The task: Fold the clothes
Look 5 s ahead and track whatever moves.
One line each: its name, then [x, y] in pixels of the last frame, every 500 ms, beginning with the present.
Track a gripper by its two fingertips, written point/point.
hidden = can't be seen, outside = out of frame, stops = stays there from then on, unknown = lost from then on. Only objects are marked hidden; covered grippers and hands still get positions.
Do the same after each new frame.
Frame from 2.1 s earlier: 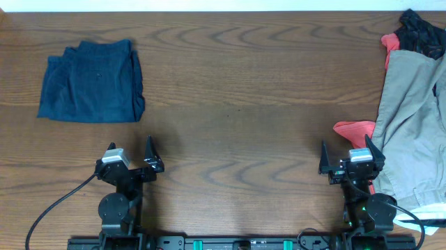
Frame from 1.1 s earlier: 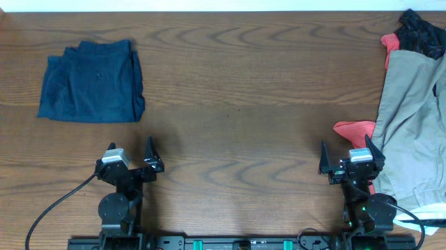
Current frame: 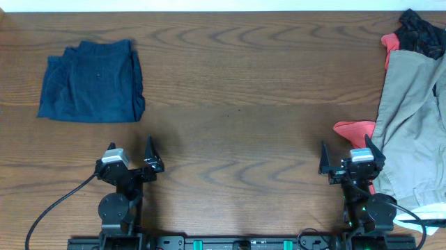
khaki shorts: [414, 133] [414, 133] [414, 133] [414, 133] [414, 133] [414, 133] [412, 129] [410, 124] [380, 117] [349, 111] [339, 110]
robot's left gripper: [115, 144]/[149, 138] [115, 145]/[150, 137] [118, 133]/[154, 125] [125, 137]/[160, 129] [126, 138]/[160, 130] [126, 138]/[160, 130] [126, 138]/[160, 130] [126, 137]/[160, 130] [126, 137]/[160, 129] [126, 135]/[160, 128] [143, 137]/[172, 123]
robot's right gripper: [324, 141]/[364, 136] [325, 142]/[363, 138] [330, 136]/[368, 134] [341, 135]/[373, 140] [365, 155]/[380, 160] [370, 160]/[383, 165] [374, 171]/[374, 171] [375, 131]/[375, 131] [321, 81]/[321, 81] [264, 97]/[289, 79] [318, 112]/[354, 114]

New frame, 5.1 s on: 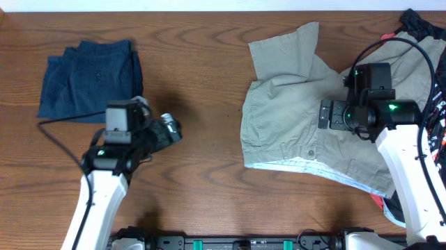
khaki shorts: [337, 110] [337, 110] [331, 109] [299, 107] [267, 105] [248, 104] [248, 104] [248, 104] [248, 104] [248, 106] [218, 107]
folded navy garment: [93, 83] [93, 83] [93, 83] [93, 83] [93, 83] [89, 83] [79, 83] [66, 83] stops
robot's left gripper: [152, 138]/[180, 124] [204, 155]/[232, 146] [254, 164]/[257, 163] [188, 107]/[189, 107] [130, 94]/[153, 80] [144, 88]/[146, 87] [121, 93]/[121, 93] [129, 107]/[147, 94] [187, 150]/[211, 140] [211, 154]/[211, 154] [135, 140]/[155, 128]
robot's right gripper: [322, 114]/[359, 118] [327, 118]/[364, 123] [328, 120]/[365, 126] [329, 122]/[366, 128] [330, 122]/[367, 128] [329, 124]/[367, 129] [329, 126]/[367, 131] [330, 120]/[367, 129] [335, 120]/[371, 131] [334, 124]/[371, 135] [330, 118]/[365, 129]

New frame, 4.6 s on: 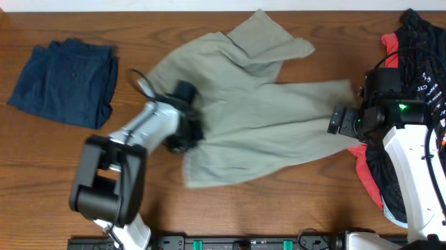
khaki shorts: [241, 106] [213, 108] [213, 108] [213, 108] [219, 108] [226, 109] stops
robot's left gripper: [193, 148]/[194, 148] [137, 142]/[158, 129] [163, 133]/[185, 125] [173, 142]/[195, 136] [173, 143]/[195, 137] [174, 139]/[195, 133] [167, 142]/[191, 136] [143, 156]/[168, 142] [135, 173]/[154, 155] stops
robot's right gripper: [334, 124]/[371, 135] [325, 112]/[359, 122] [287, 83]/[316, 84] [275, 72]/[299, 71] [284, 67]/[284, 67] [313, 41]/[342, 46] [310, 101]/[339, 110] [313, 138]/[341, 161] [291, 176]/[317, 199] [289, 181]/[306, 201] [295, 179]/[295, 179]

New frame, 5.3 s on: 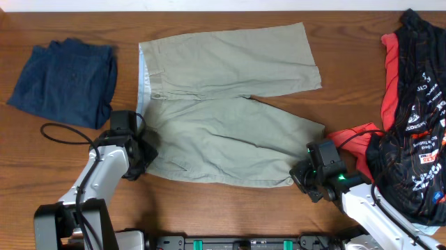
khaki shorts: [226, 108] [229, 101] [232, 96] [244, 103] [252, 102] [246, 99] [237, 99] [235, 99] [235, 99] [235, 99] [239, 97]
robot's left gripper: [138, 168]/[149, 156] [145, 164]/[146, 163] [160, 144]/[161, 144] [166, 154]/[167, 154] [165, 140]/[166, 140] [153, 120]/[154, 119] [147, 113]/[150, 109] [127, 123]/[140, 106] [133, 132]/[159, 113] [142, 136]/[168, 120] [164, 128]/[165, 128]
robot's right gripper: [295, 178]/[295, 178] [302, 175]/[302, 175] [331, 148]/[331, 148] [364, 140]/[364, 140] [363, 96]/[363, 96] [327, 63]/[327, 63] [301, 48]/[303, 48] [290, 63]/[316, 66] [304, 78]/[335, 83] [317, 81]/[350, 87] [320, 84]/[333, 87]

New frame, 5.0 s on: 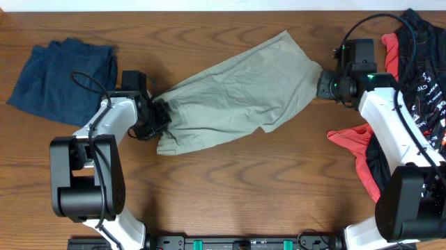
khaki shorts: [240, 97] [233, 104] [226, 112] [223, 115] [228, 114] [234, 114] [238, 116] [241, 120] stops
robot's left gripper: [164, 130]/[165, 129] [157, 117]/[158, 116] [168, 111]/[168, 110] [170, 103]/[171, 103] [173, 104]/[174, 103] [212, 96]/[213, 95] [240, 103]/[241, 103] [242, 104]/[255, 101] [183, 95]/[202, 88] [188, 98]/[209, 94] [209, 99]/[216, 98]
robot's right gripper: [321, 85]/[329, 87] [268, 102]/[268, 102] [202, 140]/[202, 139] [234, 120]/[245, 116] [290, 117]/[299, 116] [288, 125]/[294, 125] [275, 130]/[281, 129] [294, 130]/[311, 132] [284, 117]/[302, 118] [264, 146]/[280, 145] [276, 145]/[295, 145]

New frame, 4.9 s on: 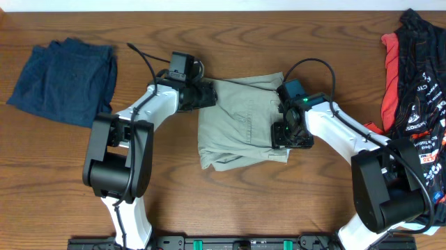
khaki shorts: [245, 122] [238, 115] [87, 60] [73, 66] stops
robot's left gripper: [202, 100]/[217, 98] [200, 89]/[201, 89] [39, 64]/[61, 46] [42, 85]/[64, 59] [135, 84]/[166, 74] [143, 129]/[177, 126] [139, 127]/[177, 128] [128, 134]/[168, 134] stops
robot's right gripper: [275, 145]/[293, 145] [291, 148]/[311, 150] [299, 140]/[320, 143] [297, 139]/[321, 143] [285, 127]/[317, 133] [317, 120]/[350, 129] [330, 119]/[365, 126] [328, 143]/[364, 150] [328, 147]/[363, 155] [333, 136]/[371, 138] [331, 135]/[370, 134]

